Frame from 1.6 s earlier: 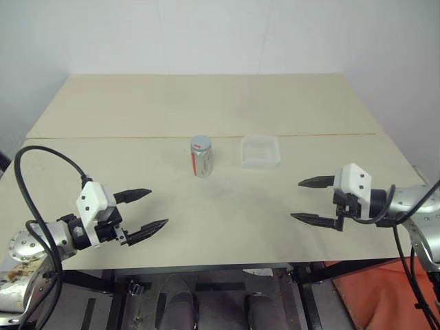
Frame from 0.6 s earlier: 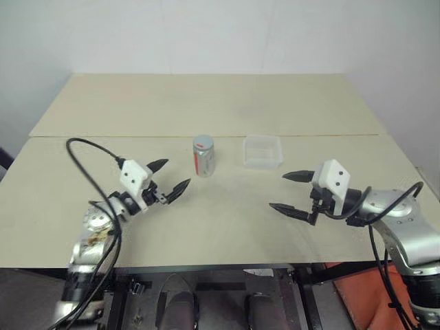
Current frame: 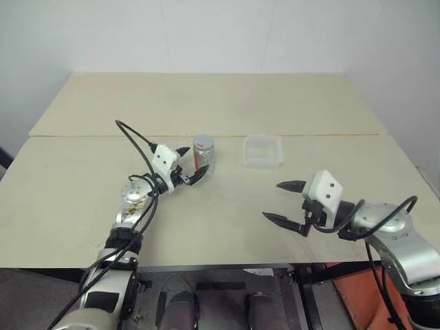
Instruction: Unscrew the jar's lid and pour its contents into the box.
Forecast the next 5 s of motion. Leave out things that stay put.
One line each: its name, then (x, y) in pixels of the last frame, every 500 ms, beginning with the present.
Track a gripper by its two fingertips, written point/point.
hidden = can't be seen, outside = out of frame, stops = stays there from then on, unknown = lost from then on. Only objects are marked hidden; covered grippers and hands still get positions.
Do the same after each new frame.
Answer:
silver can-shaped jar with red stripe: (203, 159) (203, 157) (204, 156) (211, 161) (223, 172) (227, 175) (229, 183) (232, 198) (236, 205) (237, 197) (234, 172)
gray round lid with red mark: (203, 142) (202, 140) (204, 139) (212, 146) (225, 157) (229, 159) (231, 167) (234, 182) (239, 190) (240, 183) (238, 156)
left gripper: (190, 148)/(209, 165) (195, 149)/(210, 162) (199, 150)/(212, 159) (206, 156)/(217, 165) (217, 165)/(228, 178) (220, 168)/(232, 180) (222, 175)/(234, 189) (224, 189)/(235, 206) (229, 195)/(238, 215) (230, 188)/(239, 206) (228, 165)/(240, 177)
right gripper: (276, 186)/(262, 212) (278, 184)/(263, 211) (276, 180)/(261, 207) (259, 162)/(241, 186) (234, 146)/(213, 166) (232, 147)/(214, 163) (229, 153)/(216, 171) (226, 167)/(222, 193) (227, 176)/(233, 207) (235, 163)/(236, 198) (251, 140)/(228, 164)

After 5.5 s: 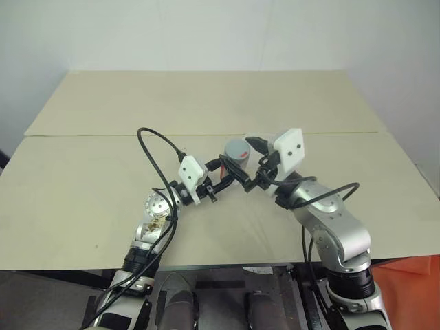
silver can-shaped jar with red stripe: (234, 166) (235, 167) (235, 180) (236, 198) (239, 202) (242, 196) (241, 185) (241, 180) (237, 179) (233, 179) (234, 180)
gray round lid with red mark: (237, 150) (238, 151) (238, 164) (239, 182) (243, 187) (245, 180) (245, 171) (244, 166) (241, 164) (236, 163) (236, 164)
left gripper: (225, 160)/(236, 174) (226, 161)/(238, 174) (227, 172)/(239, 187) (228, 187)/(239, 207) (231, 190)/(242, 212) (233, 186)/(245, 206) (233, 177)/(245, 193) (233, 174)/(246, 188) (230, 173)/(242, 187) (226, 173)/(238, 186) (225, 173)/(238, 186)
right gripper: (245, 138)/(219, 155) (242, 139)/(221, 153) (234, 152)/(224, 170) (227, 170)/(230, 198) (228, 174)/(239, 204) (239, 160)/(244, 199) (252, 149)/(243, 184) (243, 141)/(227, 171) (246, 144)/(229, 172) (255, 146)/(238, 174) (266, 145)/(249, 171)

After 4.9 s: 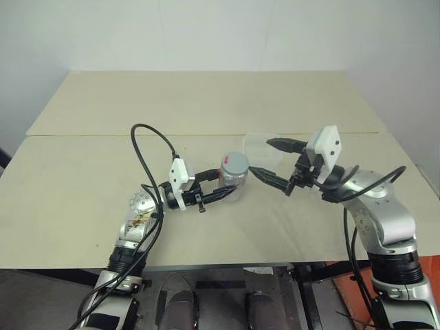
gray round lid with red mark: (235, 164) (238, 164) (237, 163) (236, 162) (235, 162) (236, 165) (239, 166) (239, 165) (238, 164) (285, 155) (293, 206)
right gripper: (266, 142)/(248, 168) (265, 157)/(250, 186) (255, 151)/(239, 178) (246, 144)/(227, 170) (252, 149)/(233, 175) (248, 156)/(232, 185) (241, 150)/(225, 177) (239, 153)/(225, 175) (237, 153)/(225, 174) (287, 147)/(270, 161) (296, 199)/(280, 210)

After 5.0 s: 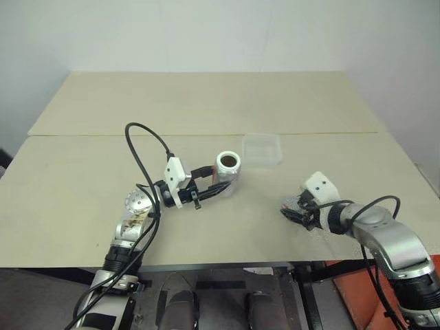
silver can-shaped jar with red stripe: (227, 174) (235, 151) (243, 128) (261, 124) (260, 114) (243, 118) (252, 93) (272, 117) (255, 103) (230, 118) (229, 142)
left gripper: (219, 169)/(231, 182) (230, 145)/(241, 155) (241, 122)/(250, 128) (258, 122)/(269, 123) (256, 114)/(267, 111) (237, 115)/(247, 124) (248, 96)/(259, 85) (269, 117)/(280, 116) (250, 104)/(261, 100) (222, 116)/(237, 122) (220, 141)/(236, 146)
right gripper: (296, 199)/(280, 210) (299, 183)/(279, 191) (303, 167)/(278, 173) (308, 172)/(280, 178) (309, 173)/(280, 180) (307, 175)/(278, 182) (302, 172)/(273, 179) (315, 180)/(284, 183) (317, 176)/(287, 182) (306, 172)/(278, 179) (305, 172)/(277, 179)

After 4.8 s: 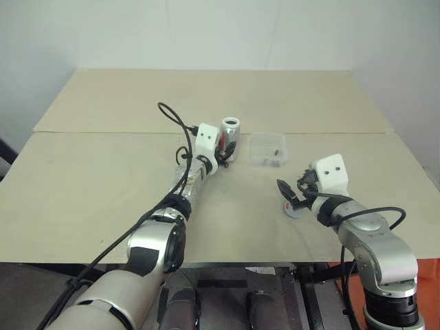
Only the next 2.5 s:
left gripper: (220, 138)/(236, 142) (219, 146)/(236, 152) (209, 151)/(233, 157) (192, 158)/(214, 170) (175, 165)/(196, 183) (162, 171)/(181, 193)
right gripper: (306, 172)/(277, 179) (305, 171)/(276, 179) (302, 171)/(273, 181) (303, 174)/(279, 191) (304, 178)/(284, 201) (305, 180)/(289, 210)

